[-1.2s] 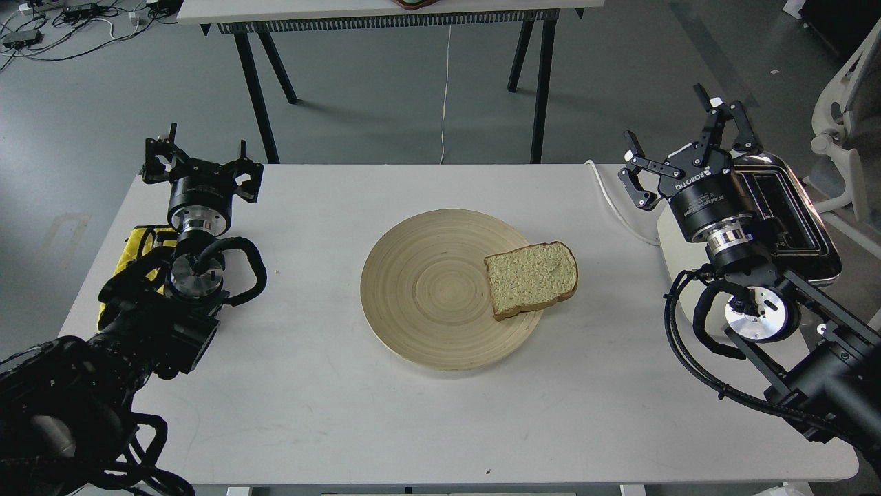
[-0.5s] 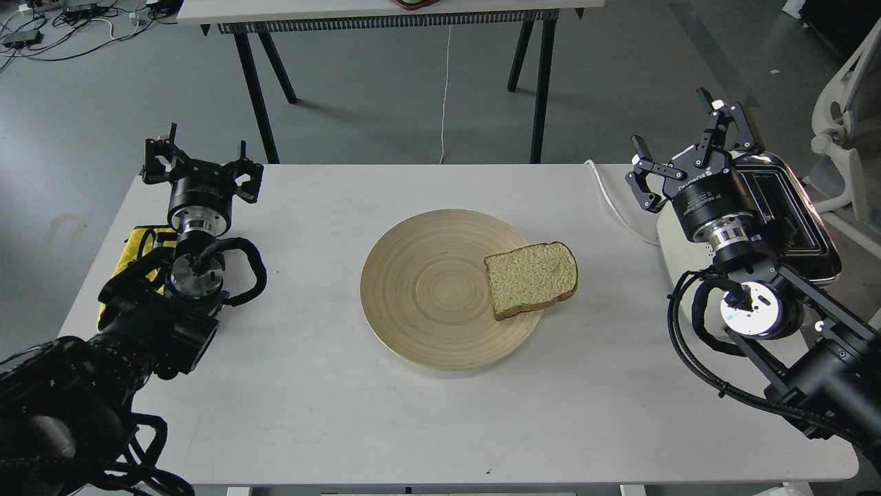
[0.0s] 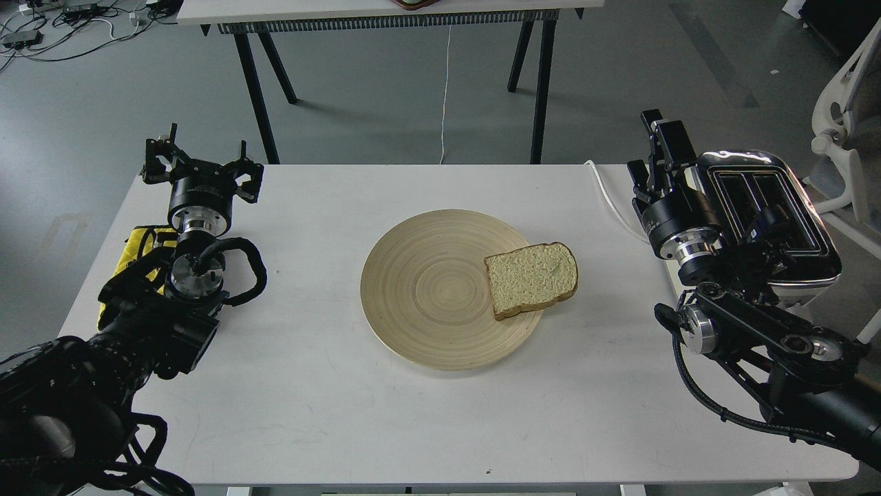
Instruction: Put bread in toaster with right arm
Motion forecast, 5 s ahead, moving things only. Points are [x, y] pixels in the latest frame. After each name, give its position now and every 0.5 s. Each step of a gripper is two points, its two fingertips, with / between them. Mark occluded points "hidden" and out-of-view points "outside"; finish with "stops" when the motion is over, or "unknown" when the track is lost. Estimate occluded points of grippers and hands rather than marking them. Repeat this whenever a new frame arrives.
slice of bread: [530, 280] [530, 280] [530, 280] [526, 278] [544, 249] [663, 136] [815, 106] [822, 162] [806, 181] [795, 174] [790, 170]
robot's right gripper: [651, 115]/[637, 160] [588, 219]/[602, 251] [563, 250]/[576, 271] [561, 255]/[566, 264] [562, 245]/[564, 249] [702, 106]/[703, 110] outside [869, 137]/[874, 141] [843, 153]/[848, 156] [838, 136]/[843, 139] [839, 137]/[844, 140]

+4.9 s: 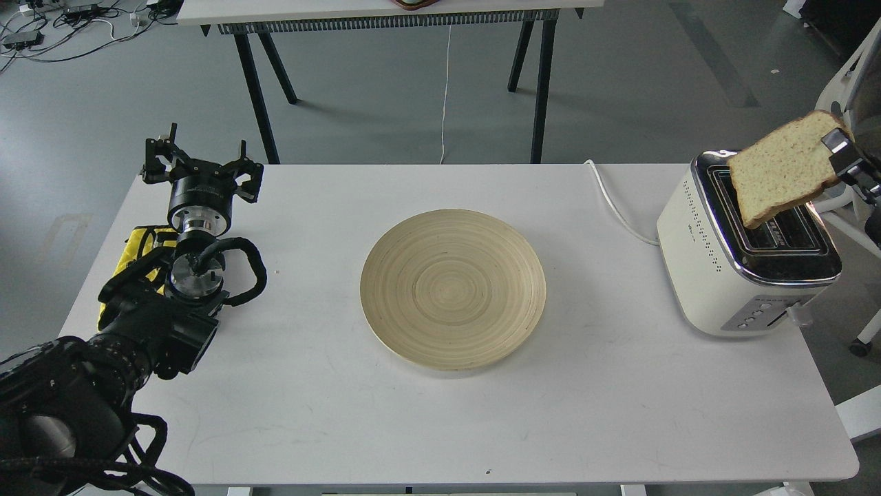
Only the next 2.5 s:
slice of bread: [789, 168] [791, 174] [772, 186] [752, 199] stops
robot's right gripper: [837, 135]/[843, 138] [840, 142]/[845, 146] [792, 168]/[805, 175] [747, 163]/[781, 185] [768, 60]/[771, 105] [654, 85]/[624, 137]

